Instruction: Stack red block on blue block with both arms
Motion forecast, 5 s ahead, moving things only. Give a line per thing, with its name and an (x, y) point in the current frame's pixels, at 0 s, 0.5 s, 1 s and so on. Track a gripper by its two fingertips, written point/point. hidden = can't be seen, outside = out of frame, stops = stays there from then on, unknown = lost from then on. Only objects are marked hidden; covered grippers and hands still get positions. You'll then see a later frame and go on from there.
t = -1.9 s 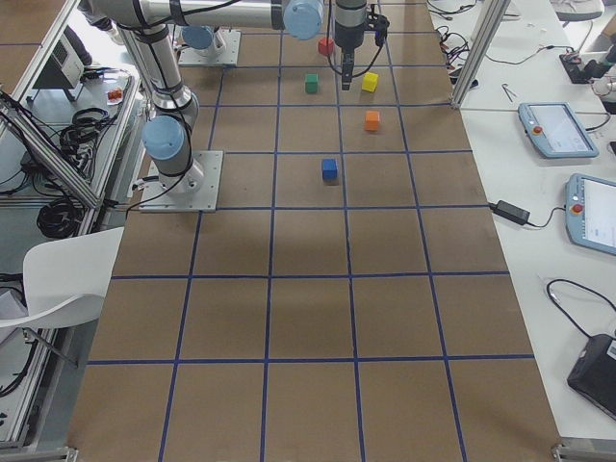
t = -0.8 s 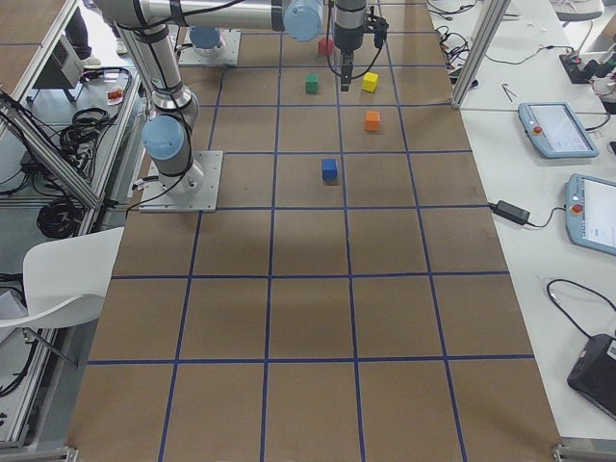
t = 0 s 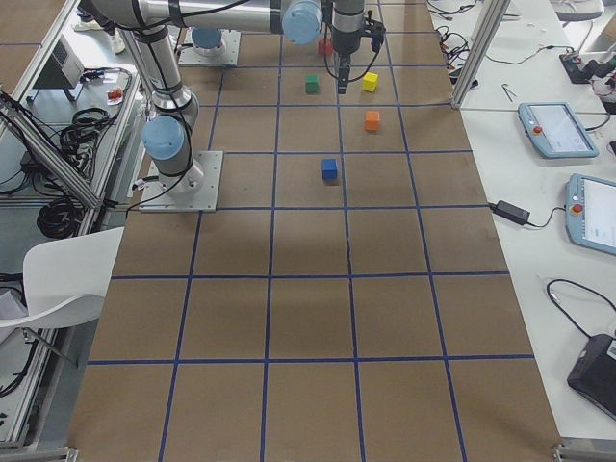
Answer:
red block: (325, 46) (325, 45) (327, 40) hidden (331, 82) (329, 94) (325, 112) stops
left gripper: (326, 48)/(324, 40) (326, 47)/(324, 42) (330, 43)/(328, 38) (343, 38)/(339, 34) (337, 72)/(330, 69) (333, 94)/(325, 91) (331, 110)/(321, 107) (336, 86)/(326, 83) (342, 60)/(331, 57) outside outside
right gripper: (342, 93)/(343, 83) (342, 94)/(343, 83) (342, 94)/(343, 84) (342, 94)/(343, 84) (342, 94)/(343, 84) (342, 94)/(343, 84) (342, 94)/(343, 84) (337, 90)/(338, 80) (331, 87)/(333, 77) (327, 99)/(329, 90) (323, 112)/(325, 103)

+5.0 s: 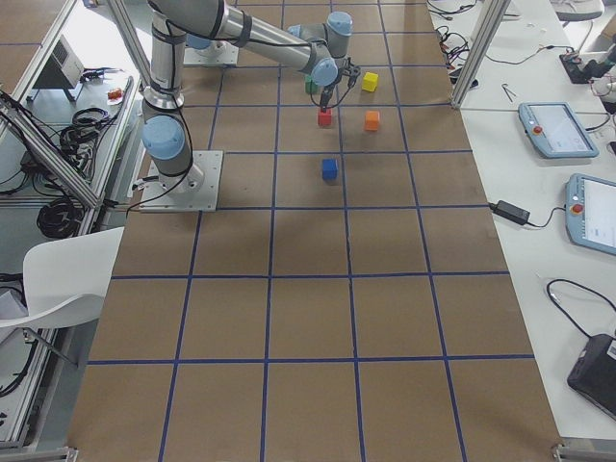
red block: (324, 115) (324, 116) (324, 116) (325, 114) (327, 124) (327, 135) (328, 144) (328, 153) (329, 157) stops
right gripper: (323, 112)/(325, 103) (323, 115)/(325, 107) (323, 118)/(325, 112) (326, 117)/(325, 112) (329, 128)/(325, 121) (331, 139)/(325, 132) (331, 148)/(325, 141) (332, 157)/(325, 150) (333, 160)/(326, 154) stops

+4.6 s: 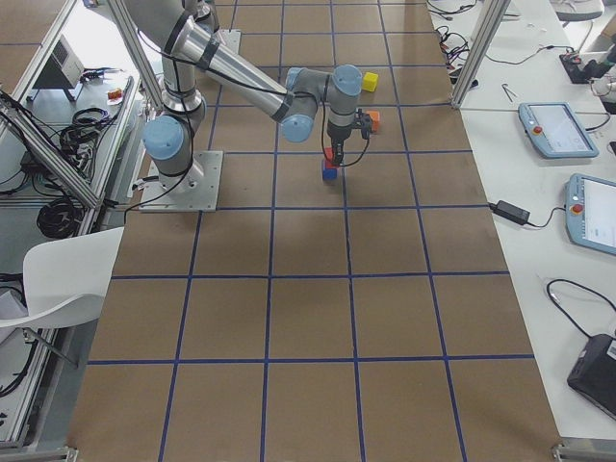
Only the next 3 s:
right gripper: (335, 162)/(328, 155) (334, 162)/(327, 155) (333, 163)/(326, 156) (334, 164)/(326, 155) (336, 149)/(329, 139) (341, 116)/(338, 106) (344, 94)/(344, 84)

